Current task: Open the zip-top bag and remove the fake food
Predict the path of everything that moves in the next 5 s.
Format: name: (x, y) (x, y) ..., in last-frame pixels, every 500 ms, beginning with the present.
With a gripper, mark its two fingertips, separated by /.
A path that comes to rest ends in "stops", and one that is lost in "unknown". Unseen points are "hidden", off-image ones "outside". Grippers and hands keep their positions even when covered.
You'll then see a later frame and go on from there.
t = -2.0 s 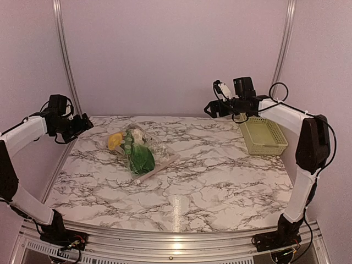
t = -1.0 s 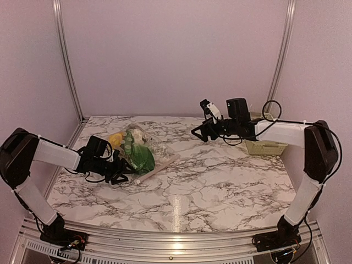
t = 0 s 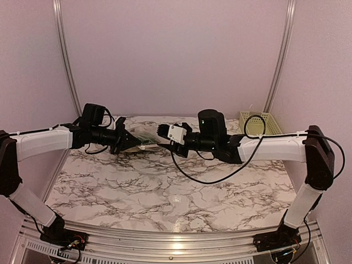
clear zip-top bag: (139, 141) (137, 142) (137, 143) (138, 143) (160, 146) (166, 141) (163, 140) (163, 141) (160, 144) (157, 147) (157, 151)
toy bok choy: (142, 139) (145, 140) (146, 139) (146, 136) (158, 139) (161, 134) (157, 135) (157, 136) (154, 138) (151, 139) (152, 143)
long bright green vegetable: hidden hidden hidden hidden (155, 153) (158, 148) (153, 146) (153, 146) (147, 149) (141, 151) (140, 155)
dark green cucumber: hidden (122, 153) hidden hidden (171, 172) (176, 162) (172, 156) (171, 157) (163, 164) (156, 171) (154, 179)
yellow lemon: (129, 146) (131, 147) (132, 148) (138, 150) (167, 159) (173, 155) (166, 155) (166, 155) (158, 160) (152, 165) (148, 170)
yellow-orange mango: hidden (117, 149) (117, 149) (123, 152) (155, 169) (161, 165) (153, 162) (153, 162) (144, 166) (135, 169) (131, 173)
brown potato: hidden hidden hidden hidden hidden hidden (179, 151) (179, 151) (173, 160) (167, 168) (165, 178)
round green and yellow toy food: hidden hidden hidden hidden hidden hidden (174, 159) (174, 160) (164, 167) (156, 175) (152, 184)
robot's left gripper: (141, 143)/(141, 143) (140, 137)/(140, 137) (139, 133)/(139, 133) (128, 125)/(134, 114) (105, 121)/(114, 119) (129, 126)/(138, 132) (133, 119)/(140, 123) (143, 125)/(144, 125) (145, 116)/(145, 116) stops
robot's right gripper: (158, 145)/(161, 132) (162, 147)/(164, 138) (166, 139)/(168, 134) (168, 127)/(168, 126) (168, 112)/(168, 111) (170, 109)/(170, 109) (169, 110)/(169, 110) (168, 111)/(168, 110) (154, 109)/(160, 97) (145, 109)/(148, 96) (141, 113)/(142, 105)

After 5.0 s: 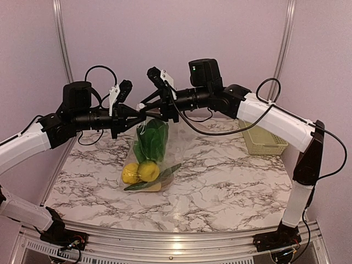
clear zip-top bag: (157, 152) (156, 147) (158, 146) (160, 145) (159, 144) (152, 144) (148, 134) (141, 132) (142, 139) (161, 142) (161, 143)
toy bok choy: (152, 144) (152, 141) (152, 141) (152, 141) (151, 140) (147, 138) (138, 132) (131, 129) (134, 135) (149, 142) (149, 142)
long bright green vegetable: (140, 156) (141, 152) hidden hidden hidden (136, 150) hidden hidden hidden hidden hidden
dark green cucumber: (153, 179) (156, 173) (153, 172) (151, 172) (149, 171) (150, 172) (139, 162) (129, 159) (129, 165) (152, 173) (152, 174)
yellow lemon: (148, 170) (149, 166) (147, 165) (145, 164) (143, 163) (144, 163) (131, 153) (122, 149) (123, 154) (144, 165) (145, 166)
yellow-orange mango: (131, 173) (133, 166) (131, 164) (130, 162) (128, 161) (128, 167) (117, 151) (109, 145) (110, 149) (131, 162) (131, 163)
brown potato: (165, 179) (167, 173) (165, 173) (164, 173) (163, 173) (160, 172) (153, 165) (142, 164) (142, 170) (167, 175) (167, 175)
round green and yellow toy food: (152, 185) (153, 178) (152, 177) (150, 177) (148, 176) (148, 178) (138, 167) (127, 164) (128, 169) (151, 178) (152, 178)
robot's left gripper: (146, 117)/(146, 117) (144, 117)/(144, 117) (143, 115)/(143, 115) (143, 115)/(143, 115) (142, 113)/(142, 113) (137, 109)/(137, 109) (124, 101)/(124, 101) (121, 99)/(121, 99) (126, 104)/(126, 104) (137, 116)/(137, 116) (138, 118)/(138, 118)
robot's right gripper: (140, 113)/(142, 105) (140, 107)/(140, 107) (141, 110)/(143, 102) (141, 107)/(141, 103) (144, 104)/(144, 103) (152, 107)/(152, 106) (170, 106)/(171, 106) (185, 120)/(186, 119) (185, 134)/(186, 133) (168, 110)/(171, 102) (168, 112)/(171, 106)

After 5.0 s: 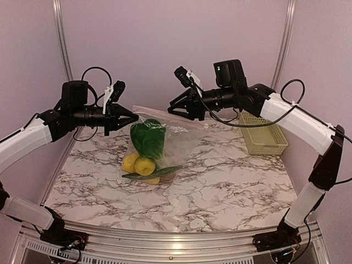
clear zip-top bag: (161, 143) (161, 144) (146, 140) (136, 137) (147, 144) (147, 145) (156, 146) (163, 152) stops
toy bok choy: (149, 142) (149, 143) (138, 137) (133, 136) (147, 141) (147, 142) (159, 142) (171, 151) stops
dark green cucumber: (152, 174) (152, 174) (139, 165) (120, 151) (128, 152) (128, 152) (134, 154) (142, 157) stops
yellow lemon: (145, 166) (144, 166) (128, 151) (122, 135) (137, 138) (137, 140) (142, 142) (150, 147) stops
yellow-orange mango: (131, 163) (131, 163) (123, 147) (115, 135) hidden hidden (130, 160) (133, 158) stops
brown potato: (167, 175) (167, 176) (148, 173) (121, 164) (124, 167) (123, 167) (129, 169) (134, 171) stops
round green and yellow toy food: (152, 178) (152, 178) (136, 168) hidden hidden hidden hidden hidden hidden hidden hidden
robot's left gripper: (138, 118)/(138, 118) (139, 118)/(139, 118) (129, 106)/(129, 106) (137, 103)/(143, 102) (144, 117)/(154, 113) (155, 120)/(165, 117) (158, 123)/(158, 123) (172, 135)/(172, 135) (178, 128)/(178, 128) (179, 125)/(179, 125) (180, 124)/(180, 124)
robot's right gripper: (168, 111)/(171, 106) (167, 120)/(170, 114) (144, 120)/(144, 119) (153, 122)/(153, 122) (163, 125)/(163, 125) (160, 125)/(160, 125) (174, 127)/(174, 127) (193, 132)/(200, 134) (185, 129)/(191, 132) (179, 133)/(190, 142) (178, 135)/(191, 147)

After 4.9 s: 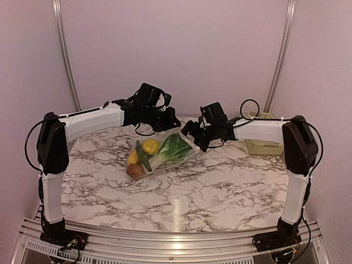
toy bok choy: (172, 150) (171, 151) (173, 143) (178, 138) (179, 131) (178, 133) (180, 137) (187, 142) (199, 131) (233, 114) (269, 107)
long bright green vegetable: (153, 157) (153, 157) (151, 158) (156, 155) (159, 153) (158, 153) (160, 155) (163, 157) (161, 158) (157, 157) (157, 157)
dark green cucumber: (142, 156) (141, 155) (143, 156) (150, 154) (154, 152) (155, 153) (157, 154) (160, 157) (156, 157) (152, 156) (151, 156)
yellow lemon: (150, 147) (149, 147) (150, 147) (157, 144) (160, 141) (161, 142) (163, 143) (167, 147) (156, 148) (148, 149) (147, 149)
yellow-orange mango: (133, 158) (132, 158) (133, 158) (142, 157) (147, 156) (146, 156) (148, 156) (149, 157) (142, 161) (137, 163) (137, 163)
brown potato: (135, 171) (134, 170) (139, 170) (146, 168) (151, 166) (151, 168) stops
round green and yellow toy food: hidden hidden hidden hidden hidden hidden hidden (162, 146) (167, 153) (170, 160) (171, 161)
robot's left gripper: (180, 125)/(180, 125) (180, 127)/(180, 127) (173, 124)/(173, 124) (172, 128)/(172, 128) (174, 130)/(174, 130) (172, 132)/(172, 132) (142, 128)/(153, 123) (149, 142)/(154, 140) (142, 146)/(142, 146) (134, 146)/(134, 146) (133, 146)/(133, 146)
robot's right gripper: (178, 134)/(191, 146) (177, 143)/(179, 145) (180, 129)/(180, 129) (189, 124)/(190, 124) (179, 107)/(179, 107) (177, 115)/(177, 115) (187, 129)/(187, 128) (192, 131)/(192, 131) (203, 125)/(203, 125) (240, 102)/(240, 102) (276, 90)/(276, 90)

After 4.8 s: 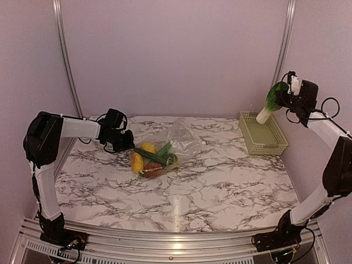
clear zip-top bag: (168, 150) (168, 150) (168, 150) (168, 150) (168, 150) (169, 151) (171, 152) (172, 153) (170, 156) (169, 158) (168, 162)
toy bok choy: (273, 102) (260, 118) (250, 129) (249, 130) stops
long bright green vegetable: (157, 157) (157, 157) (157, 157) (157, 157) (157, 157) (158, 157) (160, 157) (160, 157) (160, 160) (161, 162) (161, 164)
dark green cucumber: (151, 156) (151, 156) (151, 156) (152, 156) (152, 156) (152, 156) (154, 156) (154, 156) (153, 158) (156, 160) (161, 165)
yellow lemon: (147, 149) (147, 149) (147, 149) (147, 149) (147, 148) (148, 148) (151, 147) (152, 147) (152, 149) (155, 150) (158, 152)
round green and yellow toy food: (171, 161) (171, 161) (171, 161) (170, 161) (170, 161) (170, 161) (170, 162) (170, 162) (168, 164) (170, 166) (173, 167)
pale green plastic basket: (263, 134) (252, 133) (245, 133) stops
robot's left gripper: (133, 146)/(133, 146) (133, 146)/(133, 146) (134, 146)/(134, 146) (134, 144)/(134, 144) (134, 143)/(134, 143) (136, 143)/(136, 143) (139, 140)/(139, 140) (140, 138)/(140, 138) (141, 142)/(141, 142) (143, 145)/(143, 145) (153, 150)/(153, 150)
robot's right gripper: (274, 92)/(274, 92) (266, 105)/(266, 105) (256, 119)/(262, 120) (254, 116)/(263, 118) (252, 132)/(256, 133) (241, 114)/(251, 113) (201, 115)/(205, 115) (195, 135)/(197, 135) (183, 144)/(185, 145) (177, 151)/(183, 153) (169, 155)/(177, 155)

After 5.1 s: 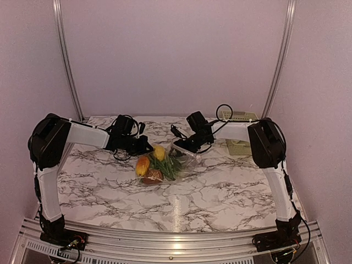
clear zip-top bag: (167, 163) (170, 164) (167, 165) (166, 166) (164, 165) (164, 165) (163, 165) (161, 161) stops
long bright green vegetable: (161, 165) (164, 166) (162, 167) (159, 168) (163, 166) (166, 166) (171, 164) (195, 158) (233, 142) (249, 121) (240, 127)
dark green cucumber: (162, 167) (160, 167) (159, 167) (158, 167) (155, 165) (153, 165) (151, 165) (148, 163) stops
yellow-orange mango: (142, 166) (141, 165) (141, 165) (140, 163) (137, 159) (136, 158) (135, 159) (132, 159) stops
brown potato: (152, 177) (150, 177) (149, 177) (148, 176) (143, 175) (141, 174) (140, 174) (138, 173) stops
robot's left gripper: (153, 150)/(153, 150) (150, 149)/(150, 149) (150, 149)/(150, 149) (150, 149)/(150, 149) (140, 145)/(140, 145) (140, 145)/(140, 145) (140, 145)/(140, 145) (134, 145)/(134, 145) (134, 143)/(134, 143) stops
robot's right gripper: (169, 156)/(178, 155) (186, 164)/(192, 160) (182, 160)/(186, 152) (177, 167)/(179, 160) (185, 167)/(186, 166) (192, 166)/(193, 164) (191, 171)/(192, 169) (214, 168)/(215, 165) (254, 151)/(256, 148) (258, 134)/(261, 134) (244, 133)/(250, 133)

